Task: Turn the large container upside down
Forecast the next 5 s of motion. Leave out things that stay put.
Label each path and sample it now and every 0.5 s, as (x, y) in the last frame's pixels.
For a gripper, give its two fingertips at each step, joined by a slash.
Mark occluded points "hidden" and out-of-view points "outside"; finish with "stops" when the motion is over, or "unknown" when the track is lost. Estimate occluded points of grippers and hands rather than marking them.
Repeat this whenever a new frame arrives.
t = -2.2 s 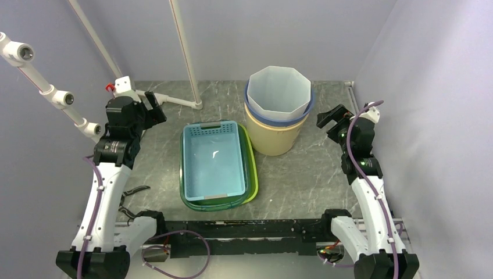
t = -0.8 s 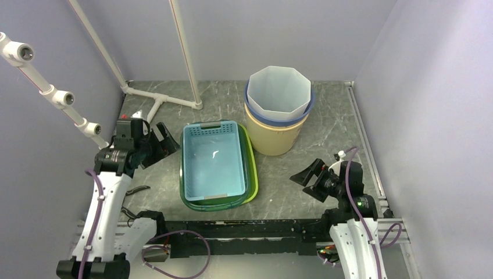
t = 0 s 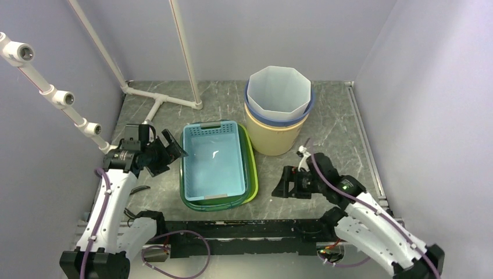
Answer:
stack of blue and green baskets: (217, 165) (214, 165) (202, 165) (193, 165) (192, 165) (181, 160) (173, 157) stops
robot's left gripper: (169, 168)/(186, 154) (165, 166)/(183, 152) (160, 164)/(178, 150) (160, 162)/(178, 148) (165, 157)/(184, 144) (159, 157)/(178, 144) (168, 153)/(186, 141) (179, 151)/(194, 139) (205, 145)/(221, 137) (212, 143)/(229, 137) (203, 141)/(222, 135)
robot's right gripper: (273, 193)/(288, 194) (252, 188)/(270, 187) (222, 182)/(241, 176) (222, 176)/(242, 168) (244, 187)/(265, 183) (210, 168)/(231, 162) (223, 154)/(244, 144) (267, 123)/(295, 118) (310, 98)/(332, 103) (305, 95)/(318, 98) (304, 98)/(307, 98)

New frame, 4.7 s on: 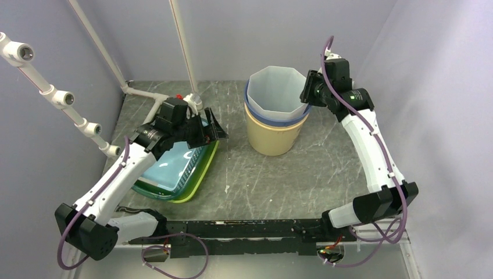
white octagonal container: (277, 104) (277, 103) (277, 102) (277, 100) (279, 98) (282, 96) (286, 89) (289, 83) (292, 87) (286, 103) (271, 141)
robot's left gripper: (210, 142)/(227, 136) (199, 140)/(218, 133) (199, 140)/(218, 133) (197, 147)/(215, 139) (197, 139)/(216, 132) (200, 128)/(218, 122) (209, 123)/(226, 117) (211, 134)/(228, 128) (209, 136)/(227, 129) (201, 138)/(219, 130) (164, 146)/(184, 133)
robot's right gripper: (302, 96)/(310, 98) (305, 98)/(307, 98) (306, 97)/(308, 97) (308, 96)/(309, 96) (311, 91)/(313, 91) (314, 96)/(315, 96) (314, 88)/(316, 88) (326, 80)/(327, 80) (338, 80)/(339, 81) (340, 86)/(341, 85) (306, 115)/(307, 115)

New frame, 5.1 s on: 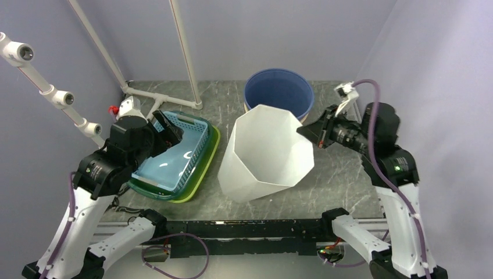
white octagonal container: (266, 154) (261, 167) (260, 163) (263, 160) stops
nested blue and tan buckets: (277, 114) (277, 114) (277, 114) (277, 114) (277, 114) (277, 114) (273, 113) (262, 109) (252, 106) stops
robot's left gripper: (161, 141)/(182, 130) (190, 137)/(209, 130) (206, 140)/(223, 136) (217, 144)/(234, 143) (221, 146)/(235, 146) (224, 147)/(237, 147) (226, 148)/(238, 148) (225, 147)/(238, 147) (221, 146)/(240, 146) (213, 143)/(234, 141) (204, 142)/(224, 138)
robot's right gripper: (298, 128)/(299, 128) (292, 145)/(293, 145) (292, 141)/(293, 141) (294, 138)/(295, 138) (293, 126)/(309, 126) (329, 109)/(347, 119) (303, 117)/(317, 126) (280, 117)/(293, 125) (311, 108)/(329, 121) (313, 126)/(332, 137) (313, 129)/(333, 140)

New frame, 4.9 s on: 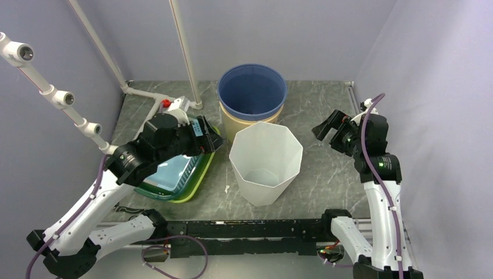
robot's left gripper: (205, 143)/(225, 139) (207, 137)/(229, 135) (221, 137)/(241, 136) (225, 145)/(242, 148) (235, 154)/(238, 155) (227, 155)/(227, 155) (234, 164)/(234, 164) (245, 172)/(245, 172) (242, 182)/(246, 178) (230, 188)/(244, 178) (224, 182)/(242, 173)
robot's right gripper: (314, 129)/(334, 140) (309, 131)/(326, 142) (305, 133)/(322, 144) (305, 136)/(323, 147) (306, 138)/(324, 148) (302, 136)/(318, 148) (299, 134)/(314, 142) (293, 144)/(305, 144) (275, 166)/(292, 165) (274, 163)/(294, 161) (276, 160)/(296, 159)

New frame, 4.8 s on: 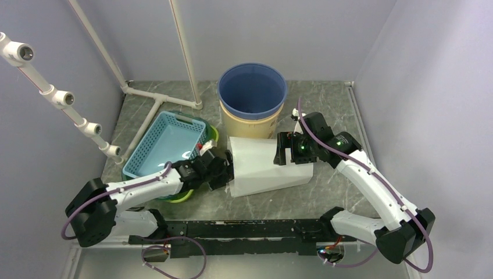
robot's left gripper: (225, 183)/(243, 174) (218, 182)/(237, 174) (201, 172)/(222, 165) (219, 162)/(237, 161) (230, 158)/(243, 158) (235, 153)/(242, 152) (235, 153)/(240, 152) (235, 154)/(240, 153) (235, 156)/(239, 155) stops
robot's right gripper: (275, 161)/(296, 160) (275, 158)/(296, 158) (275, 157)/(296, 157) (275, 157)/(295, 157) (275, 156)/(296, 156) (276, 155)/(297, 155) (308, 138)/(329, 149) (297, 148)/(311, 159) (299, 146)/(310, 156) (303, 144)/(312, 154) (306, 140)/(315, 150)

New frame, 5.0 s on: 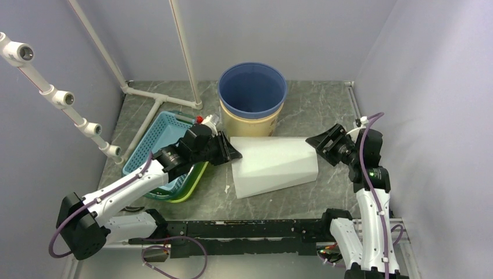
white octagonal container: (272, 165) (279, 152) (278, 151) (270, 153) (263, 156) (262, 156) (262, 156) (262, 155) (266, 154) (292, 146) (302, 142)
robot's left gripper: (238, 158)/(242, 157) (242, 176)/(247, 175) (241, 183)/(246, 182) (241, 183)/(246, 182) (236, 181)/(243, 180) (212, 171)/(231, 168) (197, 166)/(220, 160) (185, 169)/(209, 161) (180, 161)/(206, 157) (189, 167)/(213, 163) (200, 168)/(224, 164)
robot's right gripper: (306, 139)/(315, 149) (305, 124)/(315, 129) (298, 132)/(306, 133) (281, 145)/(293, 144) (282, 145)/(298, 144) (275, 142)/(295, 138) (252, 145)/(277, 131) (242, 143)/(268, 128) (249, 146)/(272, 131) (275, 138)/(301, 129) (289, 129)/(316, 129)

